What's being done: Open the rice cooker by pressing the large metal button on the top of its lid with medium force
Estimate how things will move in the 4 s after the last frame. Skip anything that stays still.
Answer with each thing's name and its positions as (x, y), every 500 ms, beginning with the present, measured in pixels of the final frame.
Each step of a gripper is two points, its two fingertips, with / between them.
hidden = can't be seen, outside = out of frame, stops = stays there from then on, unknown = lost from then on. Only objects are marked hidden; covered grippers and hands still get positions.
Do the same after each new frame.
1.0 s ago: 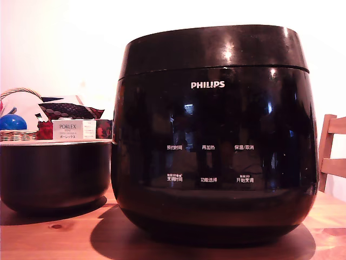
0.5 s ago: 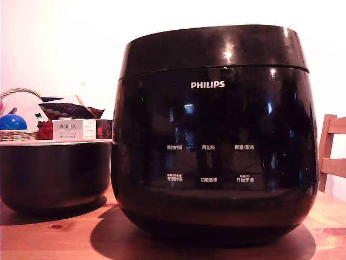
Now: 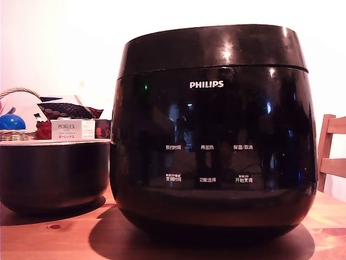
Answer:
black rice cooker lid: (213, 48) (213, 48) (213, 48) (213, 48) (213, 48) (213, 48) (213, 48) (212, 34) (210, 28)
black robot gripper: outside outside outside outside (208, 30)/(204, 32) (222, 33)/(218, 35) (220, 35)/(216, 36) outside outside

